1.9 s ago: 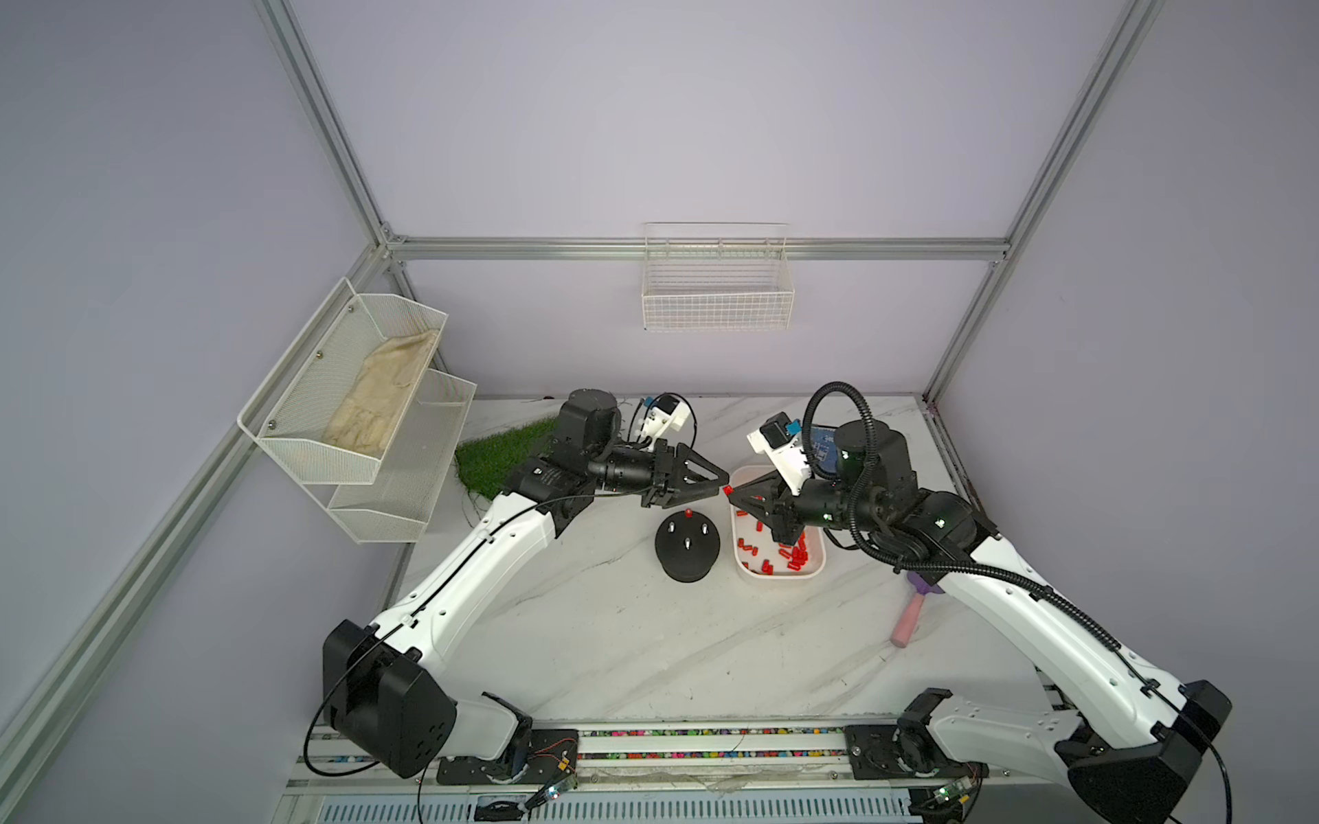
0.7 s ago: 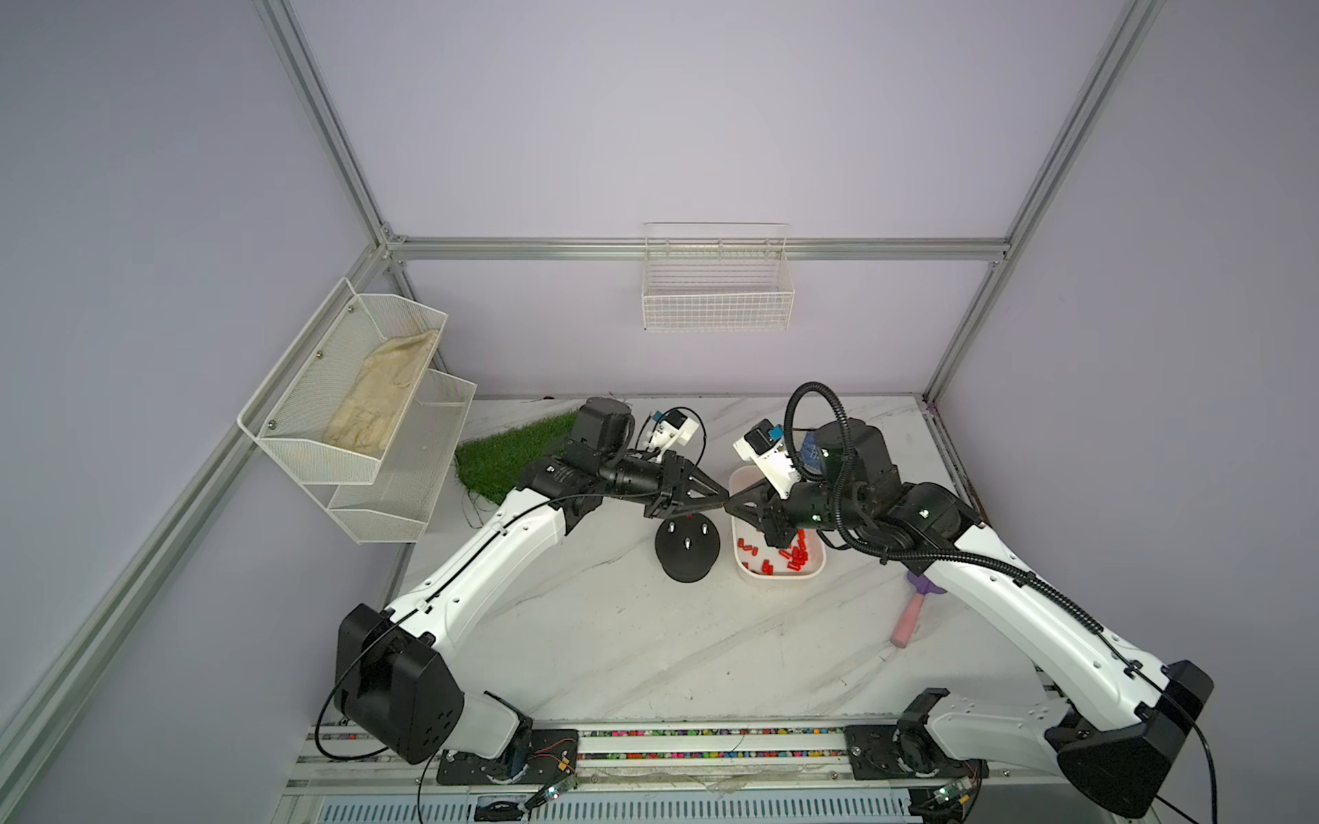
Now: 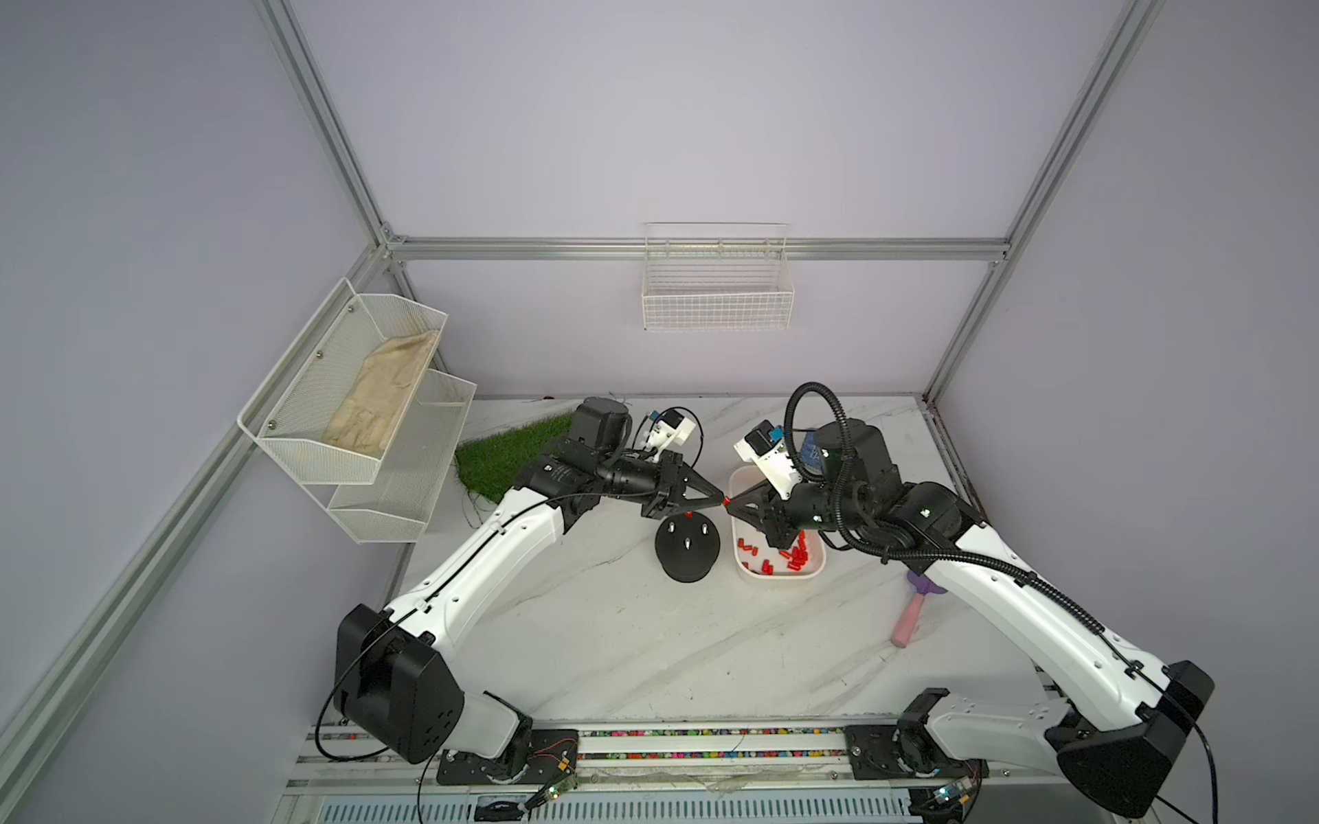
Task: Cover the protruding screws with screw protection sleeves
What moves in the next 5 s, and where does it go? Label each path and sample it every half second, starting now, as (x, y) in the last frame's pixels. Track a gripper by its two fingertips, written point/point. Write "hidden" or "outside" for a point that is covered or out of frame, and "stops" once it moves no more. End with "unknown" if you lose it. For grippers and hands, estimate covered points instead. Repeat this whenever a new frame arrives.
red screw sleeve: (728, 501) (725, 501) (723, 499) (723, 499) (719, 480) (721, 470) (723, 461) stops
robot's left gripper: (722, 499)/(723, 498) (720, 502)/(726, 496) (720, 498)/(721, 497) (721, 498)/(722, 497) (713, 477)/(714, 476) (704, 453)/(705, 453) (712, 448)/(712, 448) stops
robot's right gripper: (726, 509)/(728, 507) (721, 508)/(723, 506) (723, 508)/(725, 505) (717, 507)/(725, 496) (736, 475)/(747, 466) (737, 461)/(742, 462) (750, 450)/(748, 452) (742, 447)/(740, 448) stops

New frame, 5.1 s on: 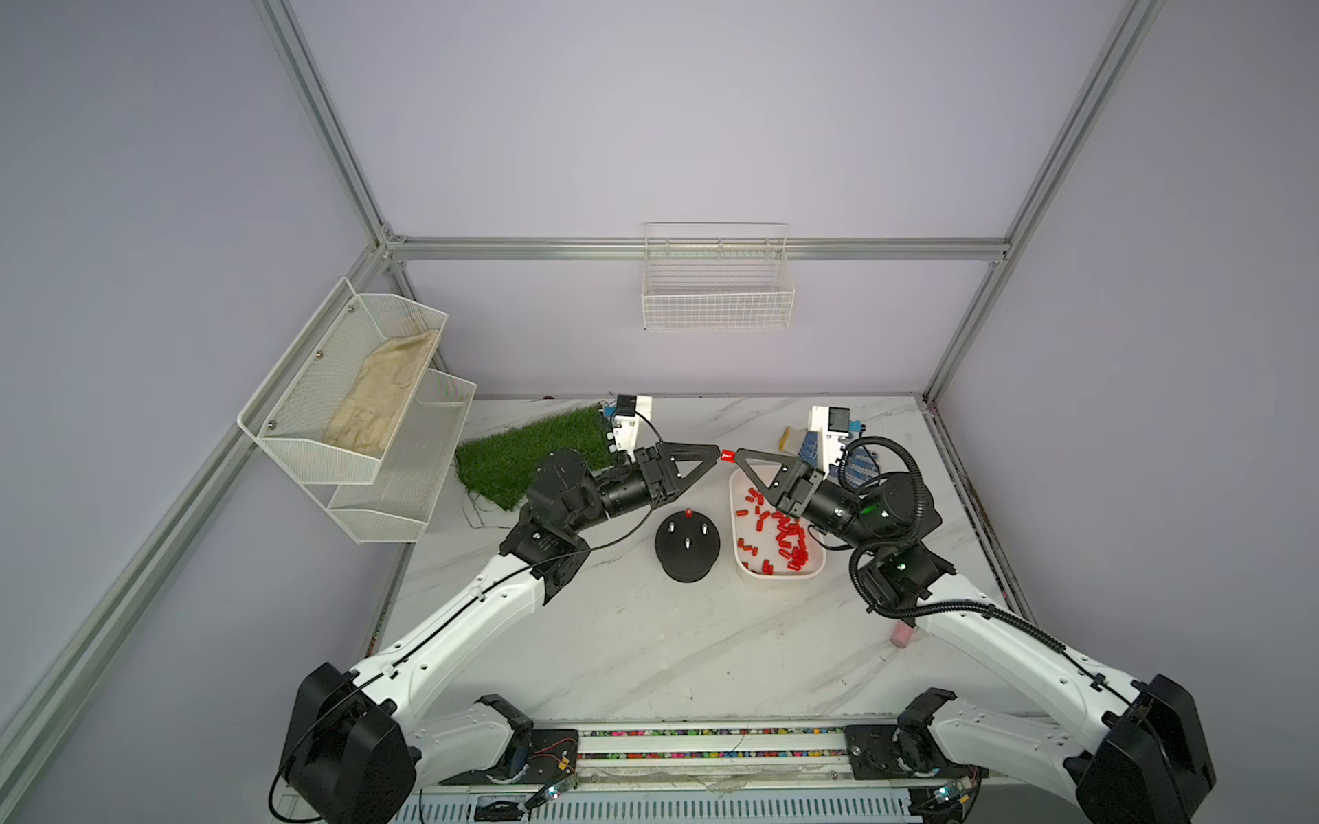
red screw sleeve: (728, 455) (728, 459) (732, 461) (727, 463) (716, 483) (706, 501) (704, 510) (703, 518) stops
robot's left gripper: (714, 458)/(718, 451) (705, 468)/(711, 460) (698, 462)/(703, 454) (657, 506)/(673, 496) (638, 529)/(658, 518) (630, 540)/(650, 529) stops
robot's right gripper: (737, 455)/(737, 455) (736, 458)/(736, 458) (739, 458)/(741, 457) (734, 463)/(737, 463) (722, 483)/(726, 482) (705, 495)/(709, 494) (706, 510)/(710, 509) (706, 515)/(711, 513) stops

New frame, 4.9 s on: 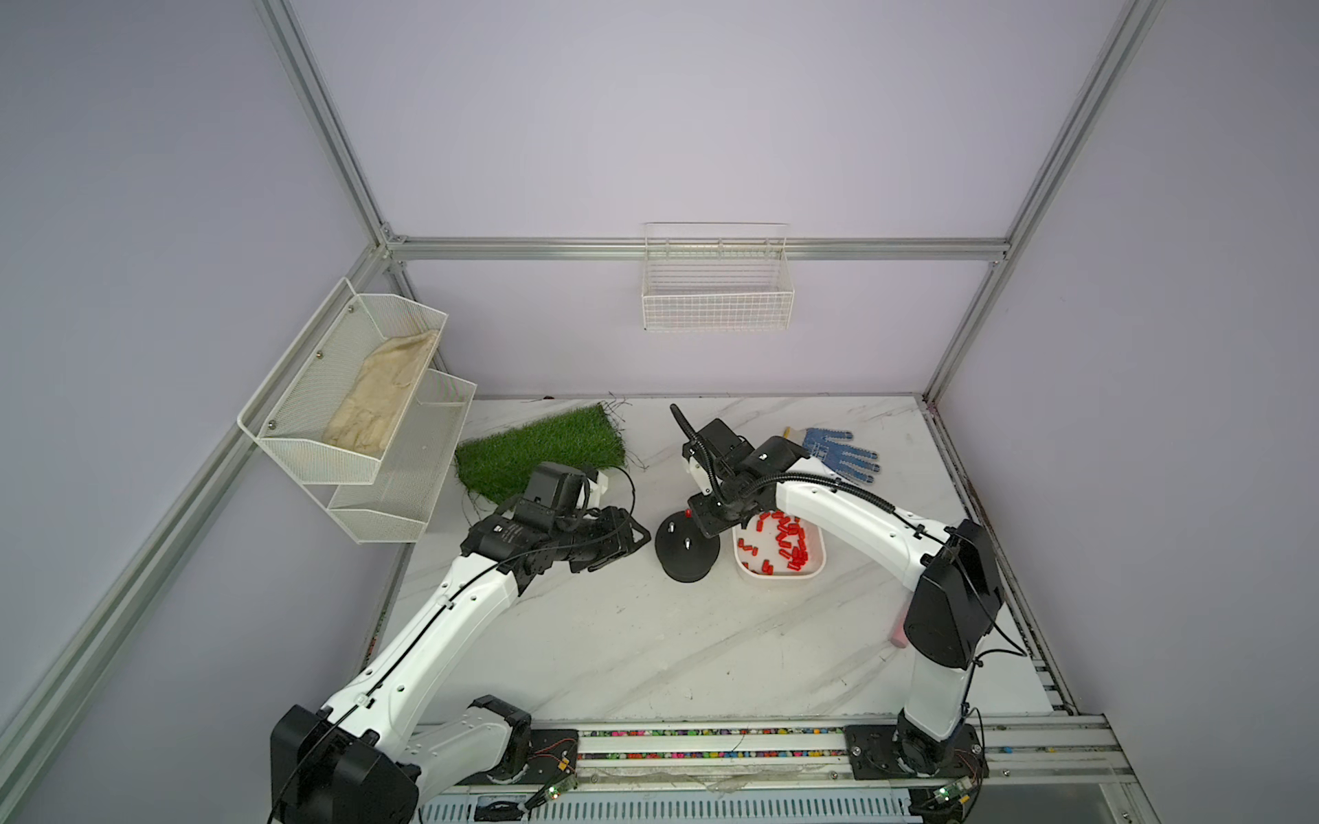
robot's left gripper: (629, 547)/(650, 537) (629, 547)/(650, 537) (629, 548)/(650, 537) (629, 547)/(650, 537) (629, 547)/(650, 536) (629, 547)/(650, 536) (643, 554)/(666, 545) (663, 549)/(687, 543) stops
robot's right gripper: (702, 523)/(707, 521) (697, 527)/(705, 523) (696, 528)/(704, 524) (697, 523)/(705, 519) (700, 527)/(704, 525) (699, 523)/(708, 519) (742, 487)/(752, 485) (762, 494)/(770, 495) (756, 505)/(767, 506) stops

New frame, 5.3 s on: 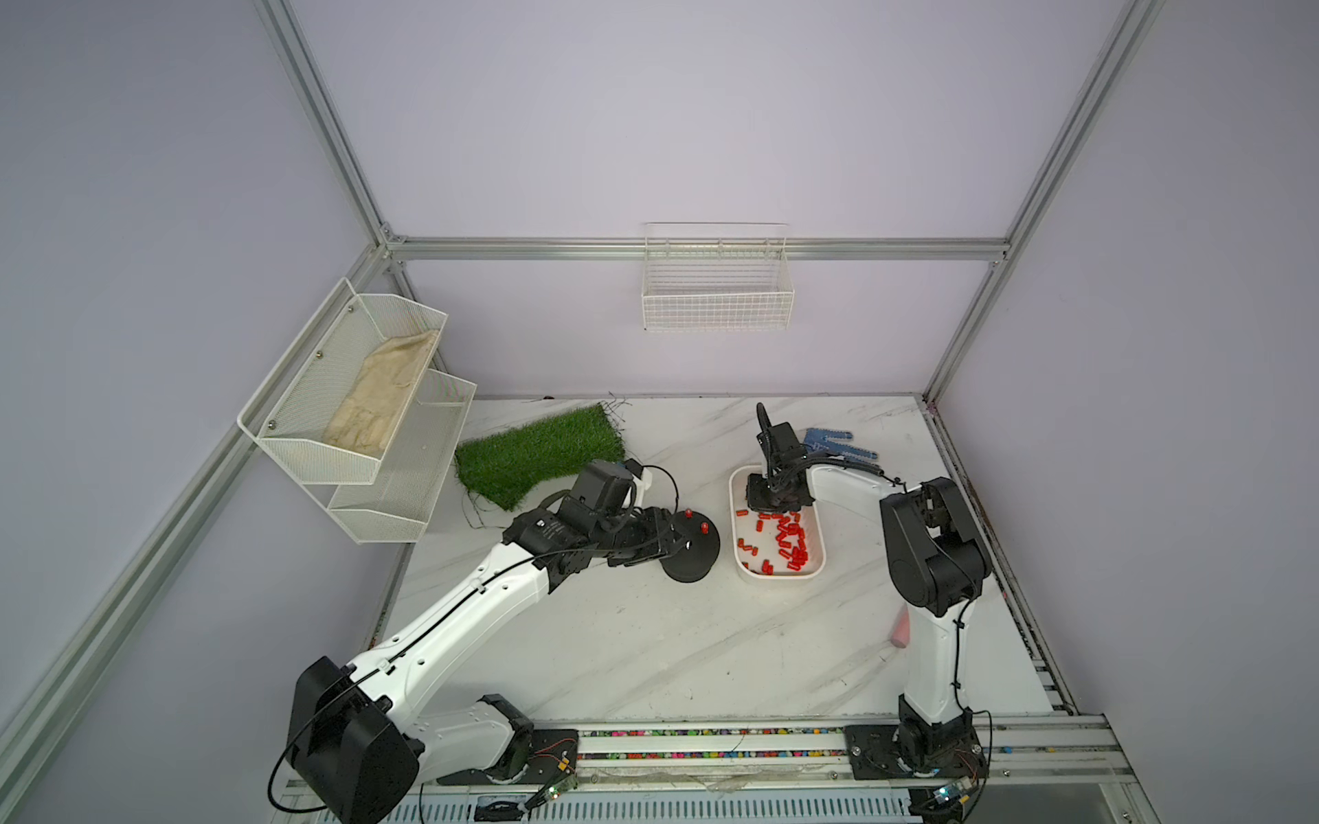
robot's left gripper: (665, 544)/(689, 537) (665, 544)/(689, 537) (666, 542)/(690, 535) (666, 542)/(690, 535) (666, 542)/(690, 535) (666, 542)/(690, 535) (666, 542)/(690, 535) (666, 543)/(690, 535) (666, 542)/(689, 535) (684, 487)/(697, 481) (718, 452)/(725, 449)
robot's right gripper: (754, 502)/(761, 502) (754, 502)/(761, 503) (756, 503)/(760, 503) (755, 505)/(764, 505) (754, 509)/(765, 511) (750, 512)/(762, 514) (750, 507)/(758, 508) (753, 507)/(757, 508) (755, 495)/(759, 496) (764, 444)/(768, 445) (746, 447)/(748, 447)

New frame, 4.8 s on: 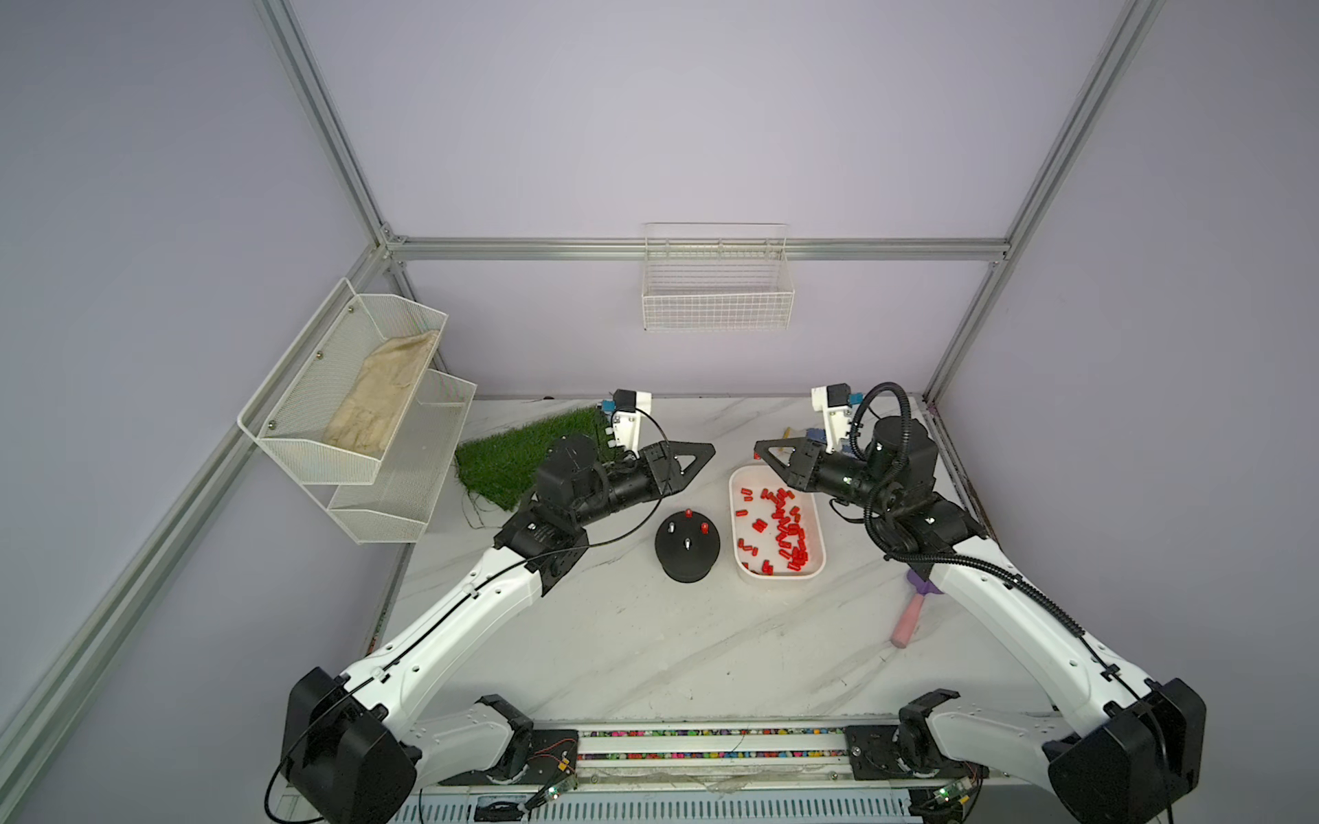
red screw sleeve: (754, 455) (738, 451) (736, 451) (736, 451) (734, 455) (729, 499) (728, 530) stops
robot's left gripper: (705, 453)/(713, 449) (727, 454)/(732, 452) (732, 456)/(735, 455) (733, 456)/(734, 456) (733, 460)/(734, 460) (724, 504)/(724, 504) (720, 535)/(721, 535) stops
robot's right gripper: (755, 446)/(758, 447) (740, 444)/(741, 444) (737, 442)/(738, 442) (735, 442)/(736, 442) (731, 446)/(734, 447) (749, 443)/(753, 443) (747, 498)/(749, 496) (737, 516)/(739, 514) stops

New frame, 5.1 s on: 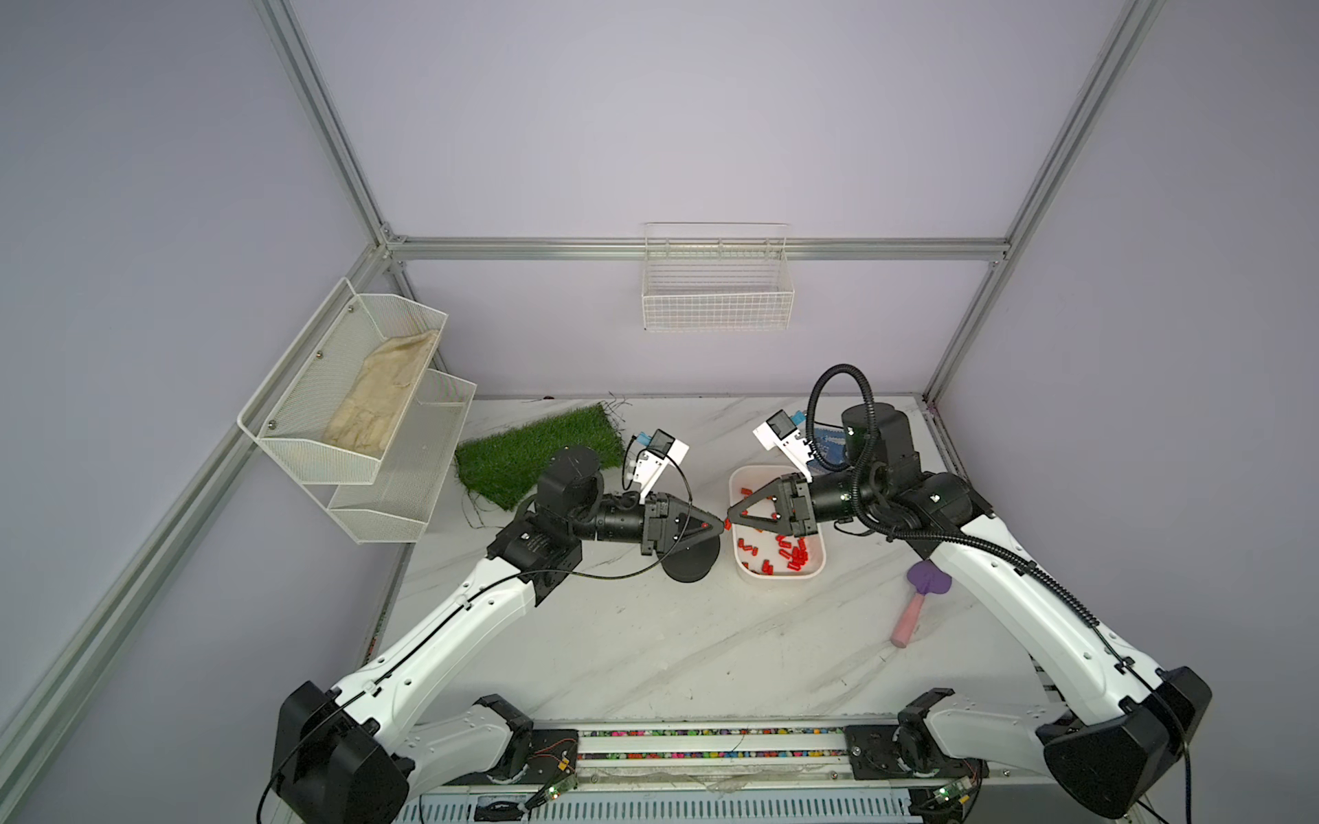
red screw sleeve: (728, 523) (723, 515) (709, 511) (697, 525) (690, 535) stops
robot's left gripper: (719, 524)/(722, 527) (677, 497)/(681, 500) (654, 515)/(662, 514) (637, 528)/(647, 525) (631, 542)/(648, 535) stops
robot's right gripper: (729, 517)/(730, 516) (726, 509)/(728, 507) (708, 505)/(710, 504) (687, 521)/(691, 519) (688, 527)/(692, 525) stops

